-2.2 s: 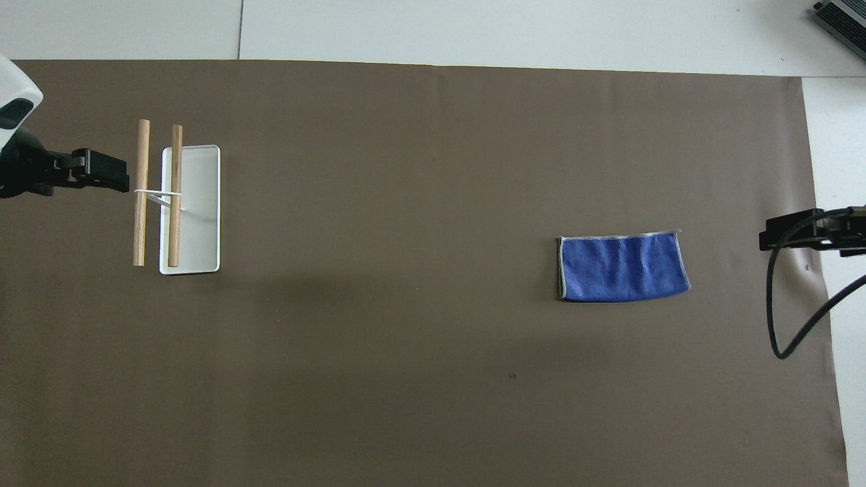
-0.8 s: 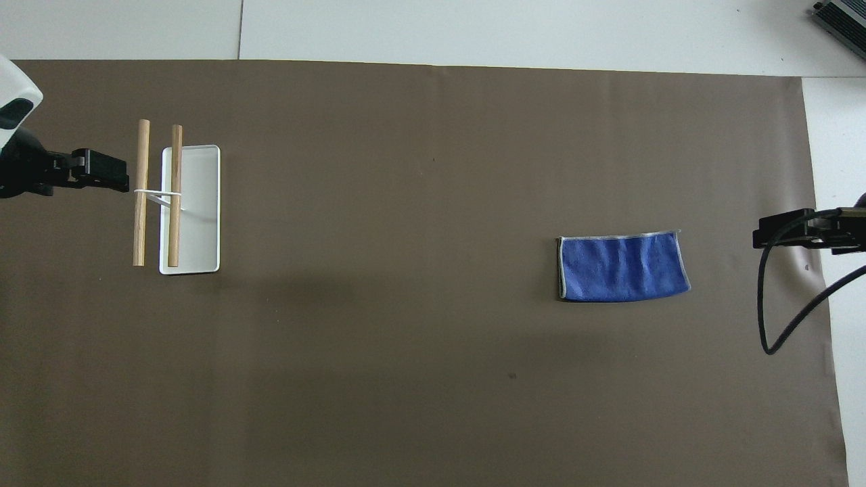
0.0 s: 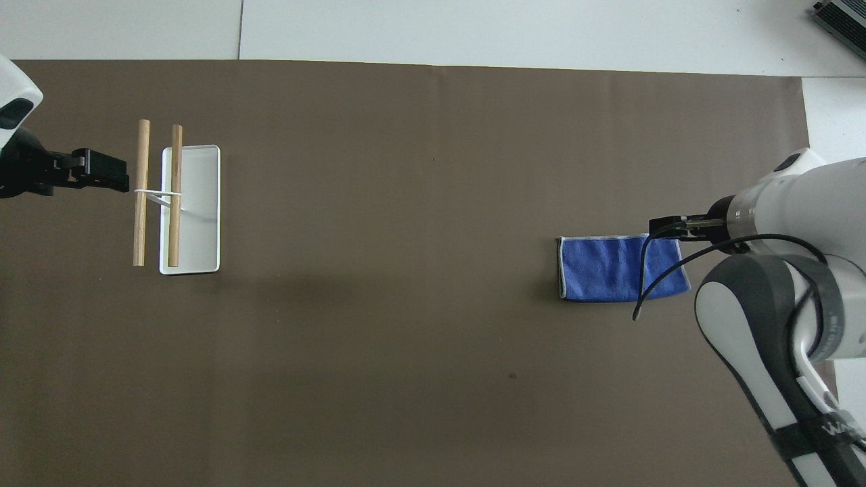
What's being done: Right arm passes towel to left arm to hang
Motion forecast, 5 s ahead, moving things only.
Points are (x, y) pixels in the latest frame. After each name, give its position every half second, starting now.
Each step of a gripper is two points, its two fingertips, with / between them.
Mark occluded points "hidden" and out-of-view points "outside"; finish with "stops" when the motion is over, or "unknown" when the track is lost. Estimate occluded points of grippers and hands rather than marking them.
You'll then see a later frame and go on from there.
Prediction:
blue towel: (622, 266) (622, 266) (622, 266) (622, 266) (622, 264) (618, 255) (586, 224) (531, 204) (457, 190) (391, 189) (360, 192)
robot's left gripper: (122, 184)/(50, 188) (122, 184)/(50, 188) (122, 184)/(50, 188) (122, 184)/(50, 188) (122, 184)/(50, 188) (122, 184)/(50, 188) (122, 184)/(50, 188) (122, 184)/(50, 188) (124, 184)/(53, 188) (122, 190)/(49, 195) (172, 195)/(116, 226)
robot's right gripper: (711, 231)/(654, 231) (675, 238)/(625, 238) (660, 247)/(614, 248) (655, 259)/(610, 260) (643, 259)/(618, 260) (625, 251)/(622, 251) (602, 214)/(599, 214) (546, 196)/(544, 195) (469, 182)/(468, 180) (413, 182)/(413, 179) (382, 191)/(382, 188)

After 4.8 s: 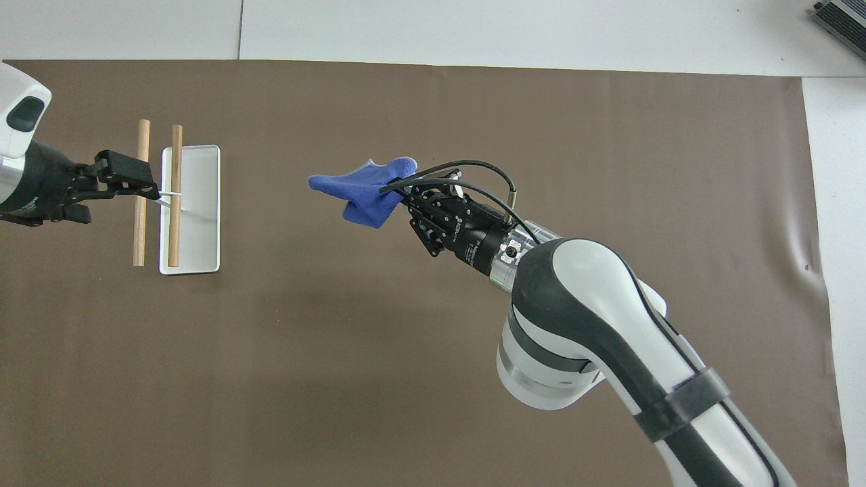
blue towel: (367, 191) (349, 195) (337, 197) (334, 198) (334, 198) (334, 197) (337, 194) (339, 208) (295, 213) (234, 201) (185, 197)
robot's left gripper: (152, 192)/(88, 214) (207, 174)/(170, 226) (270, 173)/(251, 235) (289, 163)/(284, 228) (295, 157)/(294, 216) (299, 172)/(298, 202) (292, 180)/(292, 181) (291, 179)/(291, 181) (270, 175)/(269, 176) (210, 169)/(210, 170) (147, 164)/(147, 165)
robot's right gripper: (389, 188)/(389, 185) (372, 192)/(373, 188) (358, 197)/(358, 193) (358, 196)/(358, 192) (357, 195)/(357, 192) (357, 195)/(357, 191) (358, 195)/(358, 191) (389, 202)/(381, 166) (462, 176)/(432, 145) (547, 155)/(501, 149) (612, 158)/(562, 164)

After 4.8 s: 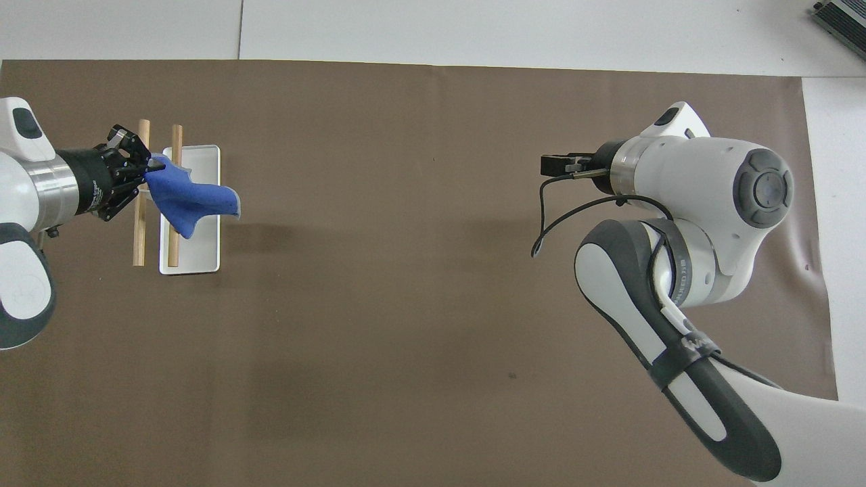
blue towel: (188, 198) (178, 195) (159, 188) (150, 191) (146, 193) (155, 195) (162, 198) (168, 197) stops
robot's left gripper: (156, 164)/(156, 165) (125, 164)/(125, 165) (92, 160)/(92, 162) (59, 164)/(59, 165) (69, 183)/(69, 184) (90, 199)/(89, 200) (99, 211)/(97, 217) (97, 191)/(86, 237) (93, 186)/(66, 231) (90, 191)/(42, 221) (92, 205)/(35, 224)
robot's right gripper: (597, 157)/(547, 161) (647, 159)/(593, 165) (758, 181)/(693, 180) (847, 212)/(772, 205) outside/(787, 226) (856, 238)/(779, 228) (853, 241)/(776, 230) (849, 248)/(773, 237) stops

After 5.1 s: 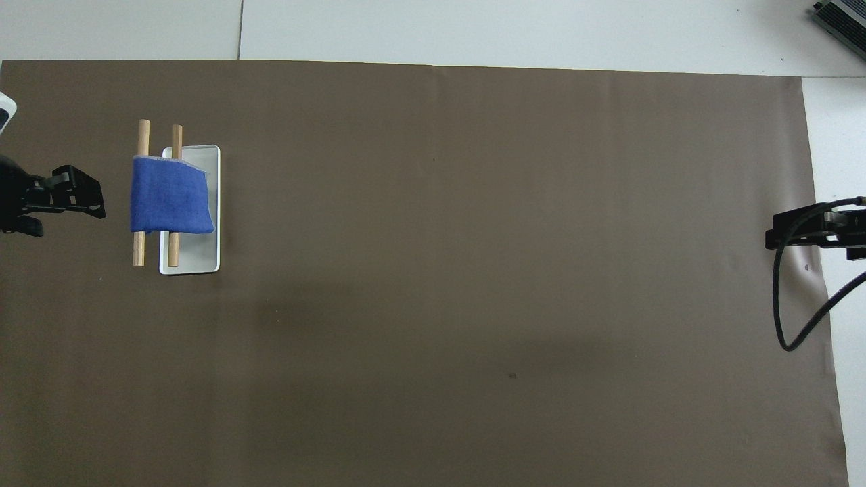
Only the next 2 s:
robot's left gripper: (96, 210)/(38, 227) (84, 239)/(19, 253) (69, 234)/outside (80, 215)/outside (87, 209)/(7, 225)

